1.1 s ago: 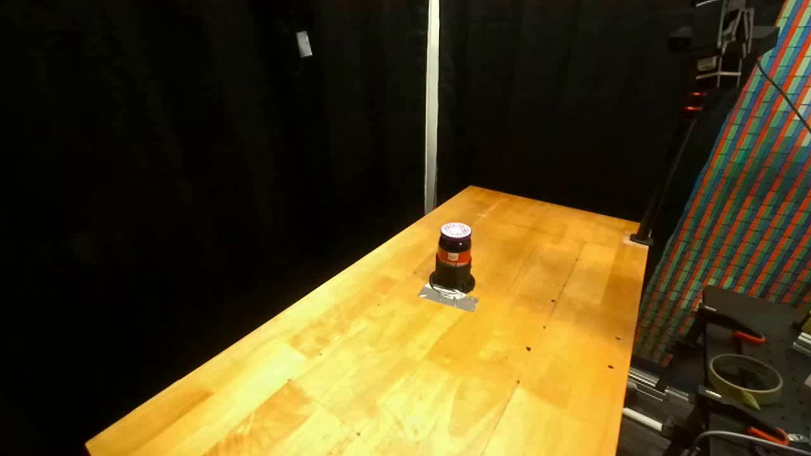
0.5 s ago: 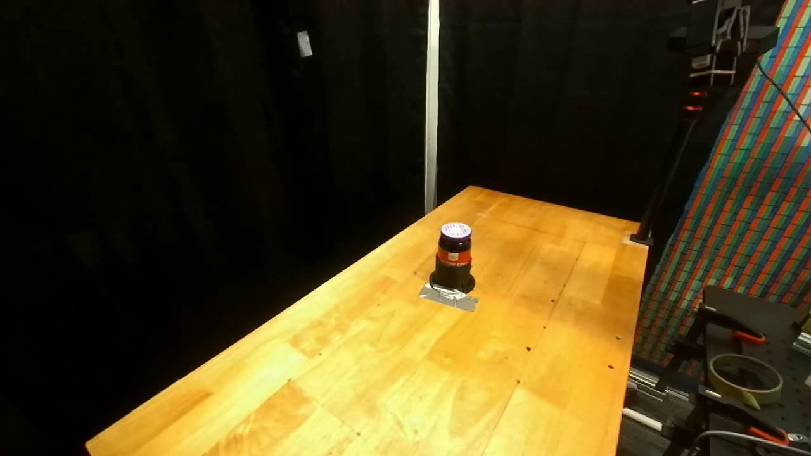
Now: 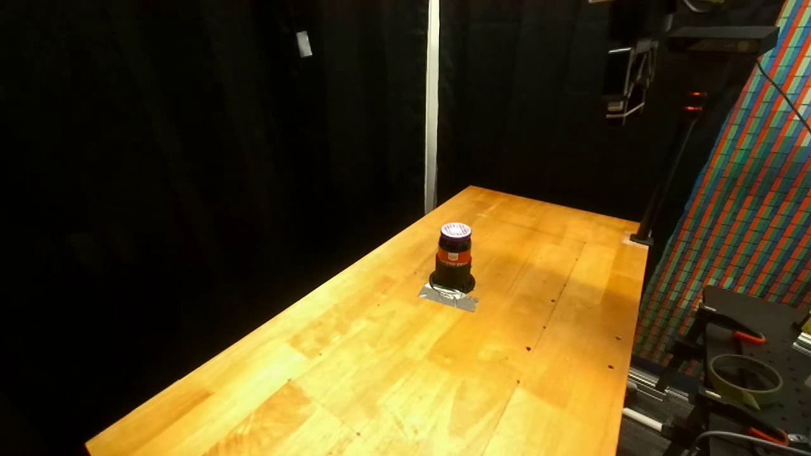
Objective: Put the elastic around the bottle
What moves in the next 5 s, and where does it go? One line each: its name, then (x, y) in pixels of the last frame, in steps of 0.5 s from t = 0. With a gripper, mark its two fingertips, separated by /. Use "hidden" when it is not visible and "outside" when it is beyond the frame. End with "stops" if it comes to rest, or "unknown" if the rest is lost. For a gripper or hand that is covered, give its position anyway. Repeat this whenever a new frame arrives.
thin elastic band: (625, 111) (531, 157) (479, 187) (461, 206) (451, 220) (449, 227) (456, 232) (462, 235) (465, 235) (470, 233) (473, 238)
gripper: (632, 114)/(615, 126) (538, 156)/(520, 170) (488, 185)/(467, 198) (469, 207)/(448, 222) (461, 216)/(438, 229) (459, 224)/(435, 237) (471, 234)/(446, 246) (482, 240)/(456, 252) (483, 239)/(455, 249) (493, 239)/(464, 248) (497, 240)/(468, 249)

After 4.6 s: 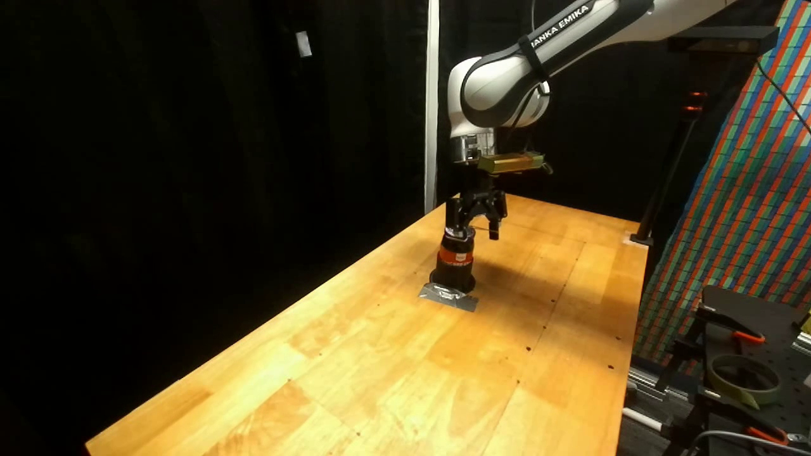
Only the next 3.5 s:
thin elastic band: (471, 233) (474, 239) (476, 245) (477, 249) (475, 246) (472, 243) stops
gripper: (494, 239)/(465, 248) (497, 240)/(467, 248) (505, 246)/(476, 256) (505, 257)/(481, 266) (497, 259)/(489, 262) (490, 251)/(486, 252) (486, 245)/(482, 245) (481, 241)/(478, 241)

